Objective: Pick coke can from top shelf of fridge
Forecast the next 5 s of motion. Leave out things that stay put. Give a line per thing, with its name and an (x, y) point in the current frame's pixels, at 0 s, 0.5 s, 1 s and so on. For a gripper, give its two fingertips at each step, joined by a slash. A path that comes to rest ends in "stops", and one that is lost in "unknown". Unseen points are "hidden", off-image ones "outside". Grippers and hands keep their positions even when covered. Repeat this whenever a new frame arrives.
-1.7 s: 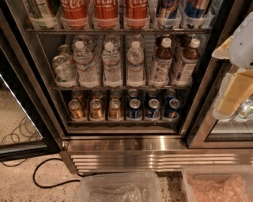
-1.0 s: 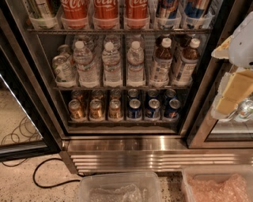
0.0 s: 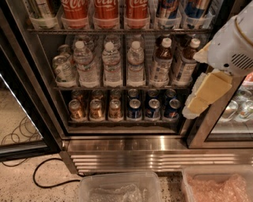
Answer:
robot gripper: (187, 116)/(194, 57) (175, 122)/(184, 60) (149, 119)/(168, 61) (116, 111)/(149, 60) (94, 101)/(136, 55) (80, 90)/(127, 46) (75, 85)/(120, 35) (70, 82)/(114, 29) (63, 73)/(112, 29) (55, 65)/(109, 30) (53, 55)/(110, 23)

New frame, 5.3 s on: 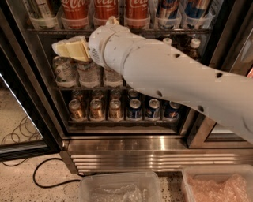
robot gripper: (53, 47)/(112, 17) (50, 44)/(109, 17) (45, 41)/(104, 15) (37, 35)/(98, 11) (32, 27)/(89, 7) (35, 20)/(80, 6) (51, 17)/(74, 8) (54, 17)/(82, 8) (54, 15)/(83, 6) (55, 13)/(84, 4) (54, 10)/(87, 2)

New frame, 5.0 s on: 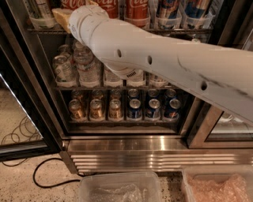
red Coca-Cola can: (75, 10) (74, 10) (74, 10) (74, 10) (74, 9) (73, 7) (73, 2) (73, 1) hidden hidden hidden
robot gripper: (54, 10)/(87, 2) (56, 8)/(88, 1) (57, 7)/(88, 1) (57, 7)/(88, 1) (57, 7)/(88, 1) (57, 5)/(87, 0) (56, 0)/(87, 0) (56, 0)/(87, 0) (57, 0)/(88, 0) (58, 0)/(89, 0) (59, 0)/(90, 0)

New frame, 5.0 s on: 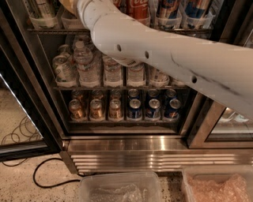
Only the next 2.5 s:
red Coca-Cola can: hidden hidden hidden (62, 11) (59, 39) (71, 62)
robot gripper: (59, 0)/(90, 0) (53, 0)/(85, 0) (46, 0)/(79, 0) (45, 15)/(78, 9) (44, 45)/(75, 34) (56, 67)/(86, 57)

